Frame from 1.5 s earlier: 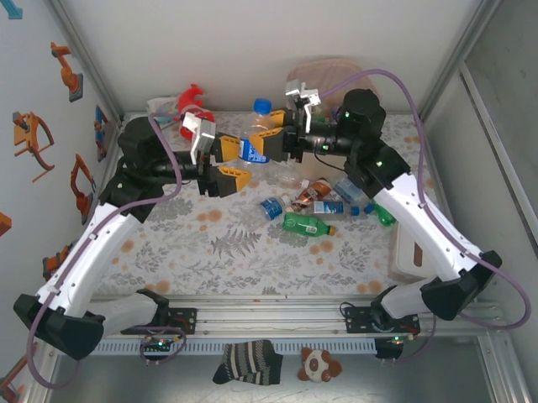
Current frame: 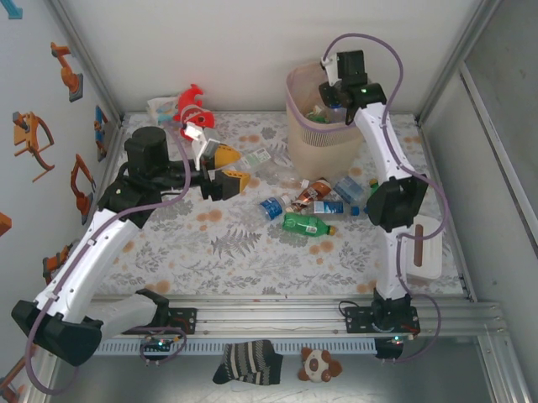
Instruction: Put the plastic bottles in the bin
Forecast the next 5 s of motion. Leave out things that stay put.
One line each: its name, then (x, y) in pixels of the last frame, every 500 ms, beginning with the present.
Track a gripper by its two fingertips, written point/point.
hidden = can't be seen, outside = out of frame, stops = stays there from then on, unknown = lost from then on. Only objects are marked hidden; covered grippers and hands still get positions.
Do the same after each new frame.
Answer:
clear bottle with blue cap and blue label: (338, 114) (336, 116) (334, 119) (332, 121) (335, 126) stops
robot's left gripper: (240, 157)/(248, 178) (239, 157)/(247, 178) (240, 160)/(248, 180) (242, 159)/(250, 178) (243, 158)/(251, 176) (242, 156)/(252, 173) (245, 155)/(257, 169) (247, 156)/(258, 169) (247, 156)/(259, 170) (245, 158)/(257, 172) (243, 158)/(255, 172)
robot's right gripper: (327, 90)/(340, 85) (323, 98)/(335, 93) (320, 110)/(331, 105) (323, 128)/(337, 122) (326, 117)/(346, 109) (331, 104)/(350, 99) (351, 121)/(370, 117) (388, 158)/(406, 159) (380, 184)/(394, 185) (372, 181)/(385, 182) (377, 182)/(388, 183)

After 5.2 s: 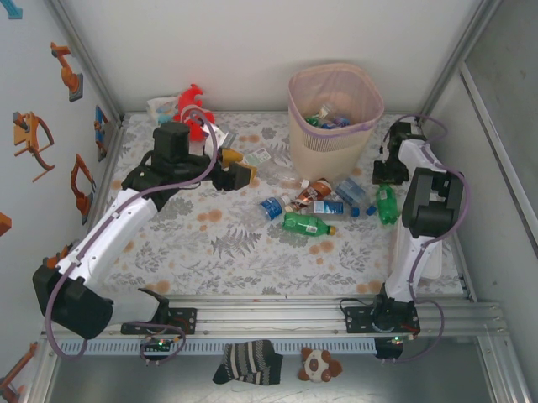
green bottle with yellow cap: (387, 201) (386, 201) (385, 201) (391, 188) (390, 154) (376, 115) (350, 90) (334, 105) (318, 120) (317, 120) (314, 119)
robot's right gripper: (378, 182)/(388, 183) (378, 183)/(389, 184) (379, 184)/(387, 184) (387, 166)/(395, 167) (394, 127)/(403, 128) (380, 66)/(390, 66) (346, 57)/(355, 57) (316, 83)/(324, 83) (309, 97)/(317, 96) (304, 106)/(317, 104) (306, 109)/(321, 108)

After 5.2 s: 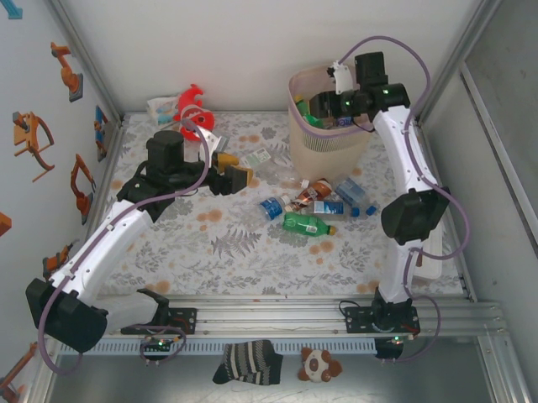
green bottle with yellow cap: (312, 118) (311, 120) (312, 123) (312, 127) stops
clear bottle with white-green label: (259, 157) (259, 157) (259, 157) (259, 157) (259, 157) (259, 157) (259, 157) (259, 157) (259, 157) (256, 149) (252, 136)
robot's left gripper: (239, 161)/(251, 174) (239, 160)/(251, 173) (239, 161)/(251, 174) (239, 161)/(252, 174) (244, 158)/(257, 168) (239, 147)/(254, 158) (236, 152)/(250, 168) (237, 159)/(250, 175) (242, 161)/(251, 174) (234, 163)/(243, 175) (233, 143)/(244, 155)
robot's right gripper: (310, 108)/(326, 107) (309, 114)/(313, 114) (309, 120)/(313, 120) (314, 114)/(319, 114) (332, 105)/(339, 105) (348, 132)/(355, 131) (352, 135)/(360, 134) (353, 139)/(361, 138) (353, 142)/(361, 141) (352, 142)/(359, 141) (338, 133)/(346, 133)

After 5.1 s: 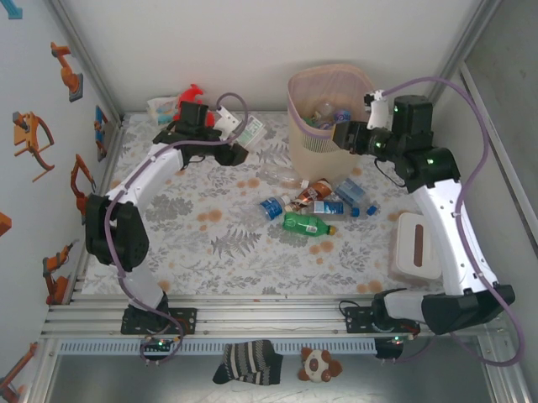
clear bottle with white-green label: (251, 133) (275, 139) (285, 145) (282, 145) (295, 115) (329, 82) (346, 88) (339, 105) (335, 114) stops
robot's left gripper: (235, 142)/(247, 154) (261, 147)/(270, 163) (270, 150)/(279, 167) (265, 149)/(277, 171) (252, 151)/(266, 175) (245, 155)/(261, 179) (241, 157)/(257, 180) (236, 157)/(253, 179) (233, 160)/(250, 182) (231, 163)/(249, 185) (231, 165)/(248, 187)
robot's right gripper: (332, 130)/(341, 131) (308, 129)/(321, 131) (289, 139)/(300, 141) (288, 139)/(297, 142) (303, 109)/(315, 110) (335, 74)/(351, 71) (344, 82)/(358, 79) (342, 89)/(356, 87) (336, 103)/(348, 100) (336, 109)/(351, 106) (345, 91)/(361, 89)

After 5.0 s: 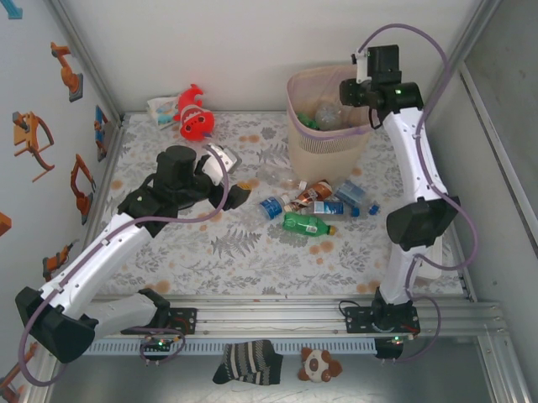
clear bottle with white cap and blue label: (266, 211) (266, 211) (266, 211) (266, 211) (266, 211) (266, 211) (267, 210) (269, 199) (274, 164) (288, 107) (307, 71)
robot's left gripper: (231, 165)/(248, 187) (233, 168)/(250, 188) (235, 178)/(251, 197) (242, 189)/(257, 206) (258, 193)/(270, 210) (261, 203)/(272, 220) (260, 209)/(269, 223) (261, 201)/(270, 215) (268, 161)/(278, 177) (278, 108)/(289, 125) (300, 65)/(311, 82)
robot's right gripper: (345, 91)/(361, 89) (327, 100)/(333, 100) (322, 108)/(327, 108) (332, 109)/(338, 109) (358, 112)/(366, 111) (368, 125)/(377, 125) (367, 127)/(376, 127) (365, 128)/(373, 127) (367, 127)/(376, 127) (371, 126)/(381, 125) (375, 124)/(385, 123)

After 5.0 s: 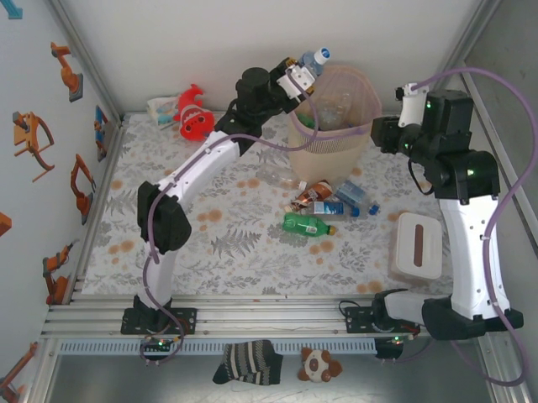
clear bottle with white cap and blue label: (307, 71) (315, 75) (309, 95) (305, 98) (302, 98) (300, 99) (306, 101) (311, 102) (306, 105) (303, 109) (303, 112)
robot's left gripper: (300, 65)/(311, 81) (312, 68)/(323, 85) (308, 66)/(325, 89) (318, 69)/(334, 96) (284, 69)/(305, 96) (232, 109)/(257, 130) (220, 127)/(246, 146) (220, 129)/(246, 147) (222, 131)/(247, 149) (224, 132)/(249, 150) (225, 135)/(249, 153)
robot's right gripper: (375, 124)/(385, 123) (376, 124)/(386, 123) (376, 124)/(385, 124) (369, 122)/(378, 122) (340, 106)/(348, 106) (298, 89)/(312, 87) (298, 83)/(311, 83) (317, 86)/(328, 86) (309, 86)/(314, 86) (299, 93)/(302, 92) (302, 97)/(309, 96)

